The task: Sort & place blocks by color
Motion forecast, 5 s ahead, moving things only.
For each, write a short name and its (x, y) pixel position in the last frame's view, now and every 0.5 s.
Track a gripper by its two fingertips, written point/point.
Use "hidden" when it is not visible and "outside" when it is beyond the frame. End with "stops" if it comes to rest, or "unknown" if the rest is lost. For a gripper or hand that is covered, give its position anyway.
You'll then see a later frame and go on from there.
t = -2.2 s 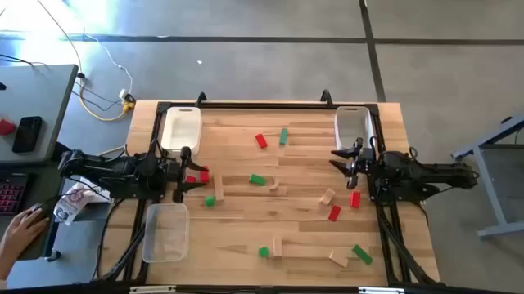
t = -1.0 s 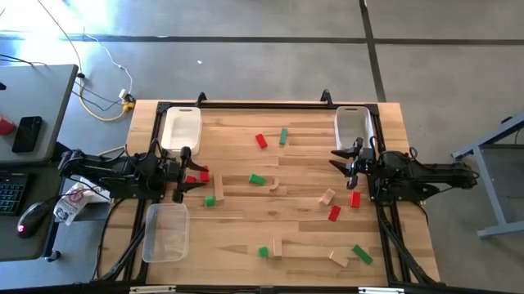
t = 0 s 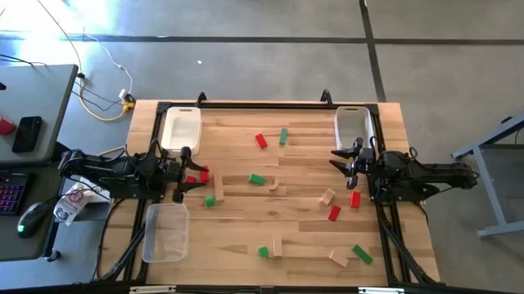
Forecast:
robot's right gripper: (329, 160)/(331, 153) (329, 160)/(331, 153) (329, 160)/(331, 153) (329, 160)/(331, 153) (329, 160)/(331, 153) (329, 160)/(331, 153) (329, 160)/(331, 153) (330, 158)/(332, 151) (336, 154)/(336, 146) (338, 148)/(341, 137) (327, 157)/(329, 146)

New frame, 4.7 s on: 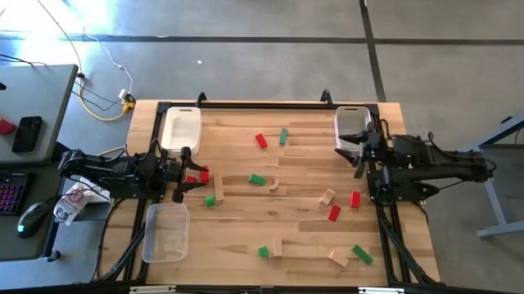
robot's right gripper: (333, 150)/(336, 139) (327, 165)/(329, 153) (325, 184)/(323, 173) (326, 196)/(323, 186) (329, 205)/(325, 194) (330, 205)/(325, 195) (326, 207)/(321, 197) (327, 209)/(321, 199) (325, 206)/(322, 200) (323, 201)/(322, 200) (316, 197)/(318, 190)

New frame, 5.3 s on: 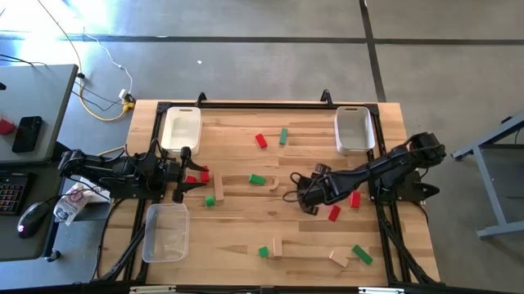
robot's left gripper: (209, 172)/(207, 184) (209, 172)/(207, 184) (209, 172)/(207, 184) (209, 171)/(208, 182) (208, 169)/(207, 180) (206, 155)/(206, 167) (212, 159)/(214, 171) (215, 178)/(214, 189) (209, 194)/(205, 205) (212, 198)/(206, 208) (219, 192)/(212, 201)
robot's right gripper: (304, 191)/(308, 181) (299, 181)/(303, 174) (300, 184)/(305, 176) (302, 182)/(302, 181) (303, 169)/(304, 168) (322, 134)/(324, 133) (342, 123)/(343, 122) (353, 131)/(355, 130) (356, 138)/(358, 137) (350, 139)/(356, 136) (345, 134)/(350, 132)

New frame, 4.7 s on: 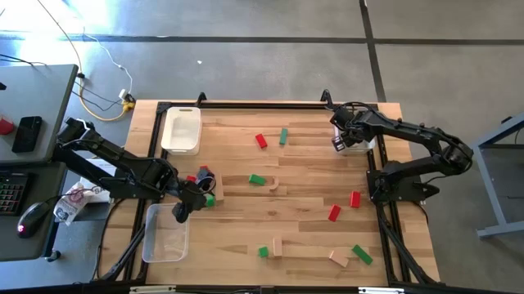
robot's left gripper: (214, 195)/(208, 205) (217, 193)/(210, 202) (214, 198)/(205, 206) (213, 199)/(205, 206) (212, 200)/(207, 204) (212, 197)/(209, 201) (218, 197)/(215, 202) (207, 201)/(205, 207) (183, 210)/(183, 216) (171, 222)/(172, 228) (172, 220)/(174, 226)
robot's right gripper: (349, 139)/(355, 136) (342, 130)/(347, 127) (341, 128)/(347, 126) (338, 131)/(343, 128) (337, 132)/(342, 129) (336, 132)/(342, 129) (330, 138)/(335, 135) (322, 154)/(327, 150) (320, 162)/(325, 158) (323, 180)/(326, 176) (331, 197)/(333, 192)

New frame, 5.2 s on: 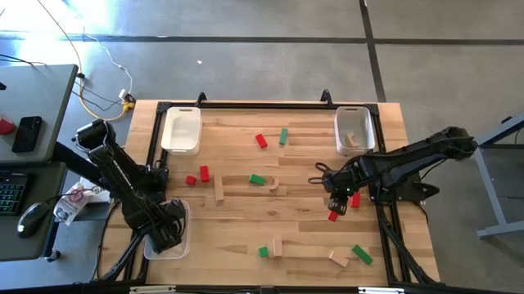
red rectangular block: (334, 213) (334, 213) (334, 213) hidden hidden hidden hidden (304, 187) (283, 170) (267, 160) (260, 158)
robot's left gripper: (172, 217)/(175, 226) (173, 216)/(177, 228) (200, 203)/(201, 216) (209, 185)/(212, 199) (211, 180)/(214, 194) (212, 177)/(215, 191) (215, 162)/(218, 175) (227, 154)/(229, 167) (244, 156)/(243, 170) (249, 154)/(249, 169) (251, 156)/(251, 171)
robot's right gripper: (332, 201)/(334, 194) (329, 199)/(328, 188) (332, 209)/(327, 198) (338, 216)/(332, 207) (341, 214)/(333, 206) (338, 212)/(335, 207) (332, 208)/(330, 203) (309, 190)/(308, 185) (288, 170)/(288, 164) (271, 161)/(272, 155) (262, 159)/(263, 153)

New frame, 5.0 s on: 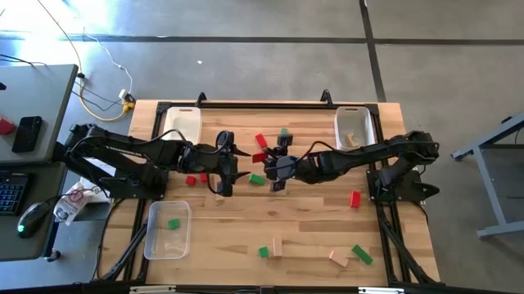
red rectangular block: (260, 158) (255, 160) (251, 161) (251, 162) (251, 163) (237, 153) hidden hidden hidden hidden (190, 125)
robot's left gripper: (251, 156)/(251, 171) (251, 155)/(251, 170) (253, 154)/(252, 169) (253, 158)/(253, 166) (252, 159)/(252, 166) (239, 148)/(239, 154) (218, 124)/(219, 130) (196, 109)/(200, 114) (188, 115)/(193, 118) (191, 120)/(195, 124) (189, 120)/(195, 125)
robot's right gripper: (262, 159)/(263, 153) (256, 162)/(257, 156) (252, 163)/(253, 156) (252, 163)/(253, 157) (252, 166)/(254, 156) (256, 165)/(258, 151) (265, 151)/(268, 138) (270, 140)/(272, 128) (277, 135)/(279, 123) (288, 139)/(290, 128) (284, 159)/(283, 148)

